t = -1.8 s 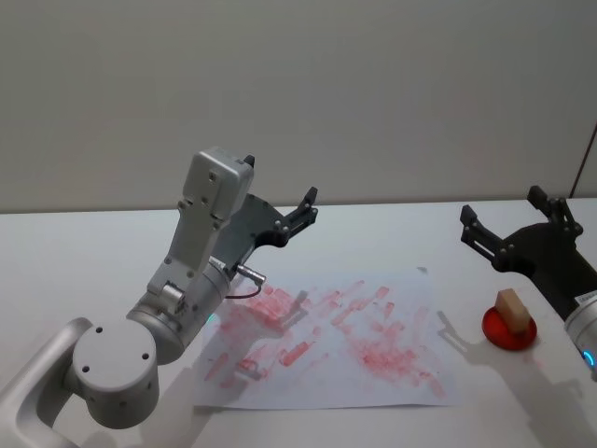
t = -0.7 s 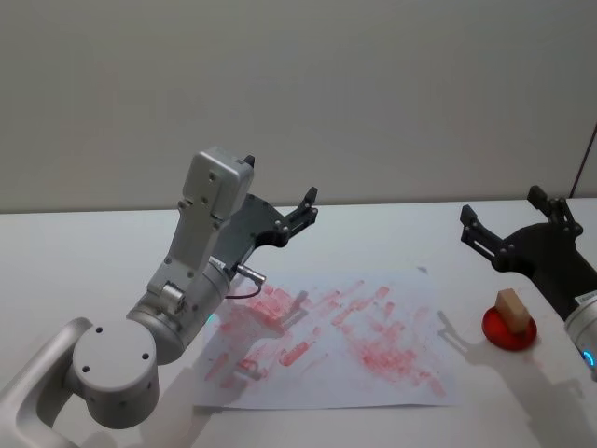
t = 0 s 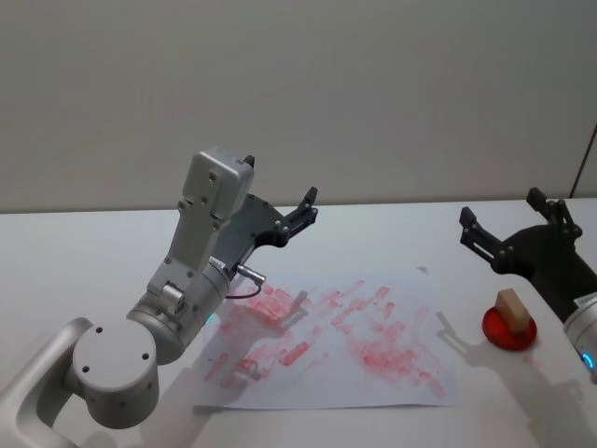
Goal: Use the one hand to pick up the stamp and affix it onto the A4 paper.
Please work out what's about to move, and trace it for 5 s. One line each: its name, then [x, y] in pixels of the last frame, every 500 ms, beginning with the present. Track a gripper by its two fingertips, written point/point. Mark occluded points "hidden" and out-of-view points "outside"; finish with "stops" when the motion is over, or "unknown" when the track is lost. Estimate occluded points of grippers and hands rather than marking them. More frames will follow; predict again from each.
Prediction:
wooden block stamp: [512, 311] [512, 311] [512, 311] [512, 311] [512, 311] [512, 311] [499, 313] [497, 313] [481, 289] [463, 258] [432, 258]
round red ink pad: [509, 328] [509, 328] [509, 328] [509, 328] [509, 328] [509, 328] [496, 329] stops
robot's right gripper: [465, 216]/[528, 197] [461, 262]/[524, 247] [494, 312]/[558, 300] [501, 318]/[563, 304] [482, 312]/[537, 296] [465, 317]/[513, 301] [470, 313]/[494, 305] [469, 313]/[492, 306] [464, 306]/[487, 297] [445, 260]/[467, 245] [405, 258]/[424, 240]

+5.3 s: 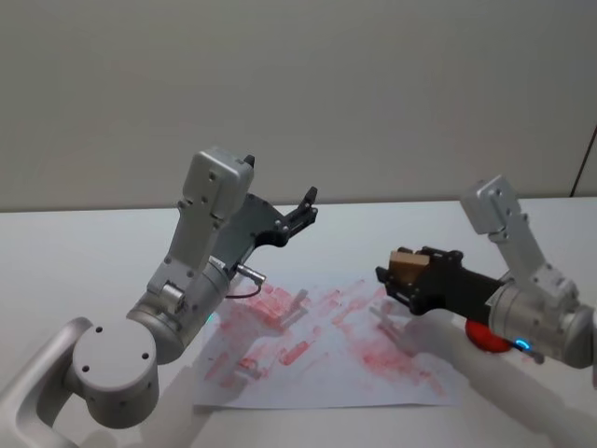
wooden block stamp: [409, 269] [380, 283] [376, 299] [376, 309] [372, 308] [370, 311] [368, 313] [374, 293] [404, 253] [442, 255] [465, 277]
robot's right gripper: [381, 275]/[399, 259] [354, 289]/[369, 272] [351, 307]/[365, 290] [352, 318]/[366, 301] [348, 318]/[362, 301] [347, 322]/[360, 306] [345, 330]/[357, 313] [350, 304]/[363, 286] [376, 254]/[392, 236] [419, 254]/[439, 240] [445, 285]/[468, 273]

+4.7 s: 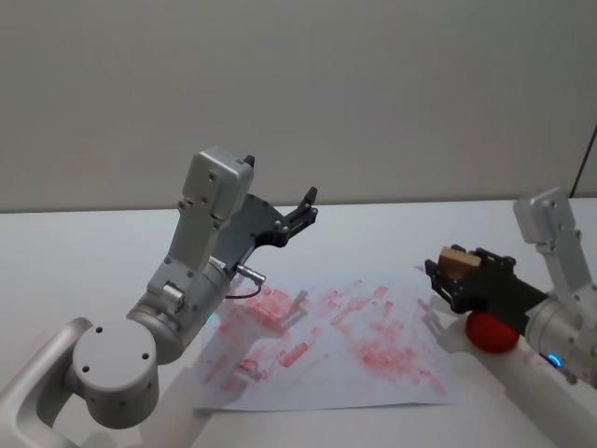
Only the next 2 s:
wooden block stamp: [458, 265] [469, 284] [481, 304] [489, 320] [487, 322]
robot's right gripper: [431, 268]/[452, 255] [453, 290]/[476, 279] [465, 303]/[488, 292] [464, 313]/[498, 297] [457, 320]/[509, 295]

